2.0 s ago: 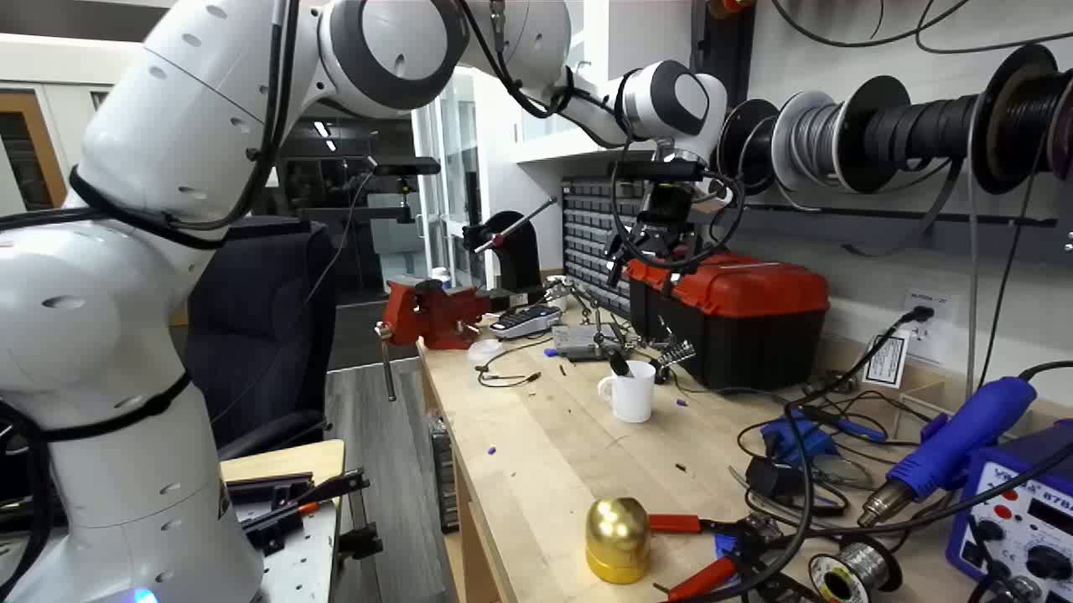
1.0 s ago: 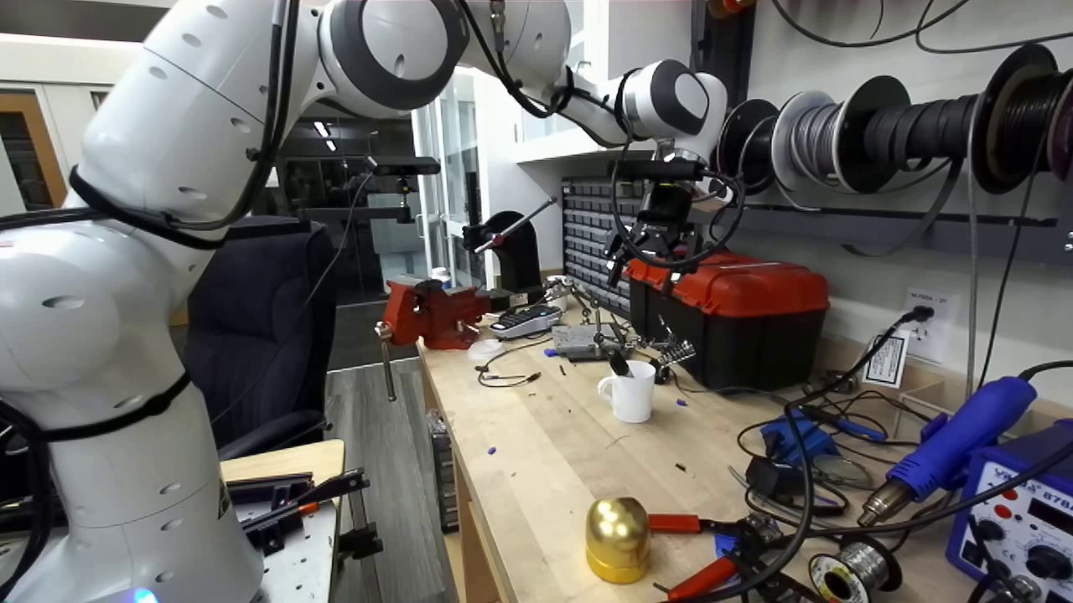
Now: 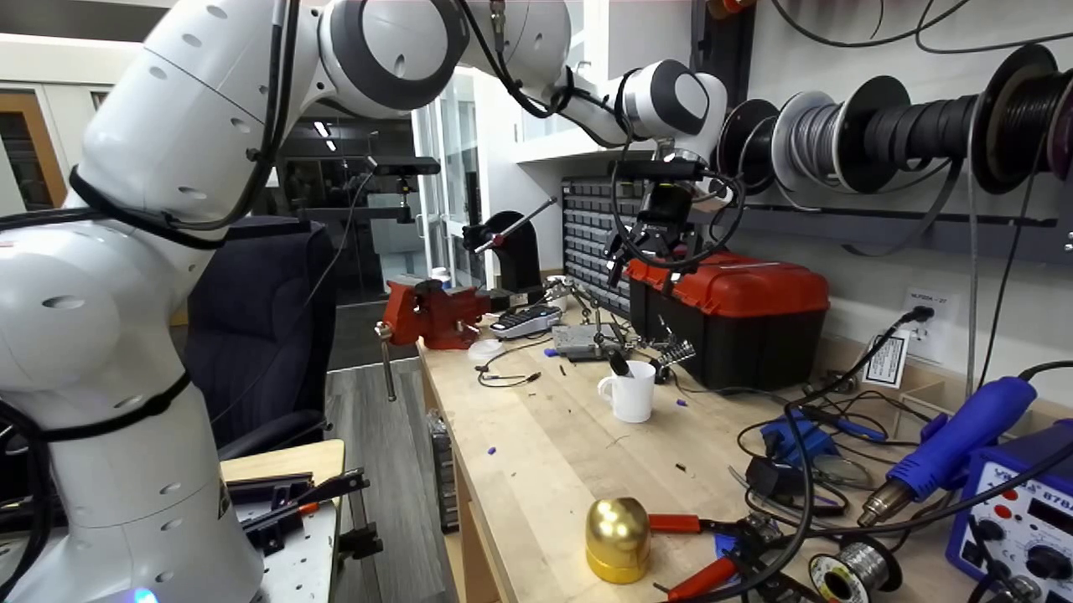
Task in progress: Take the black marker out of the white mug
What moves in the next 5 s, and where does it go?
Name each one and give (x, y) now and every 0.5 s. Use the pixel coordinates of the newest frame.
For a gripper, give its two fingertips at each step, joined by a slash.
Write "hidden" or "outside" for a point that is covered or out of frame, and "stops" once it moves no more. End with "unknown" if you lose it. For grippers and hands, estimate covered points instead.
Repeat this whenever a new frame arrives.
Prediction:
gripper: (663, 298)/(615, 288) (663, 298)/(615, 288) (663, 298)/(615, 288) (663, 298)/(615, 288) (664, 300)/(615, 289) (665, 301)/(615, 290) (661, 312)/(612, 300) (655, 332)/(608, 317) (646, 347)/(601, 329) (636, 356)/(593, 335) (626, 364)/(585, 342)

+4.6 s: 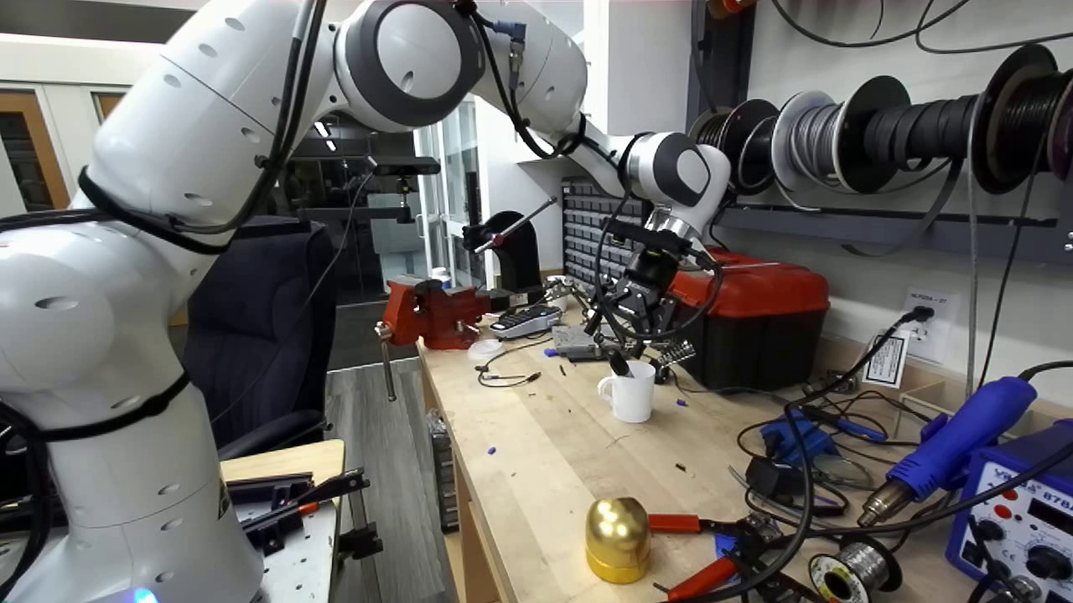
black marker: (629, 384) (629, 384) (629, 384) (629, 384) (629, 384) (630, 382) (632, 376) (634, 369) (638, 348) (641, 324) (642, 315)
gripper: (633, 358)/(591, 337) (625, 366)/(583, 343) (620, 377)/(579, 353) (627, 378)/(585, 355) (636, 373)/(592, 352) (626, 373)/(599, 360) (618, 369)/(606, 363) (628, 358)/(615, 353) (632, 339)/(618, 335) (629, 316)/(616, 312) (637, 298)/(623, 295)

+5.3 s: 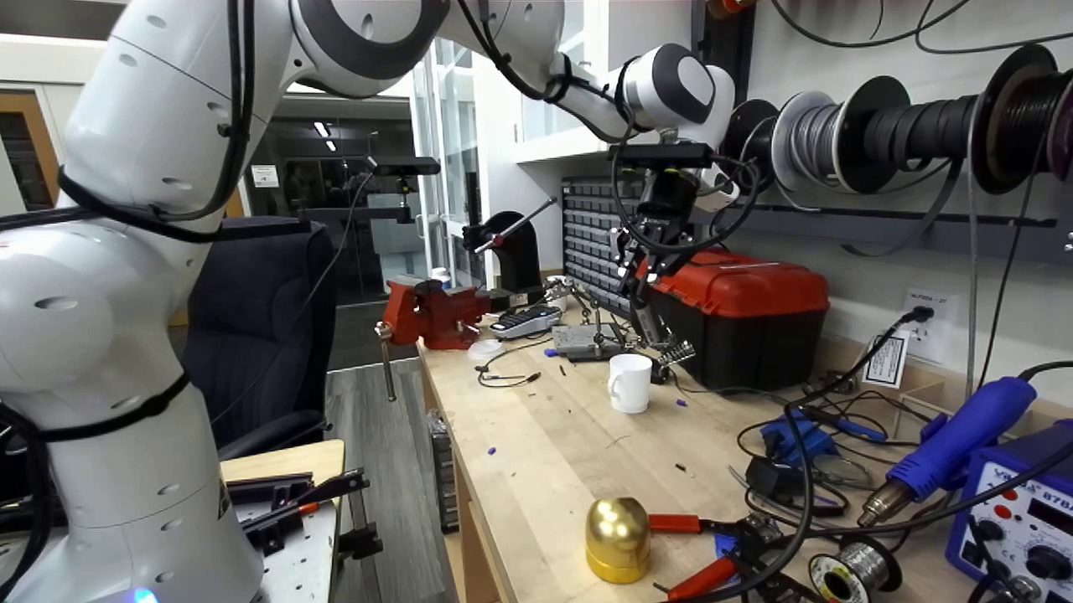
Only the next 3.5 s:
black marker: (642, 312) (646, 327) (633, 337) (606, 359) (599, 378) (596, 398) (594, 425) (592, 453)
gripper: (640, 301)/(625, 297) (638, 315)/(623, 312) (621, 327)/(607, 324) (585, 354)/(573, 350) (566, 381)/(555, 377) (578, 393)/(567, 388) (594, 401)/(582, 396) (604, 411)/(586, 404)

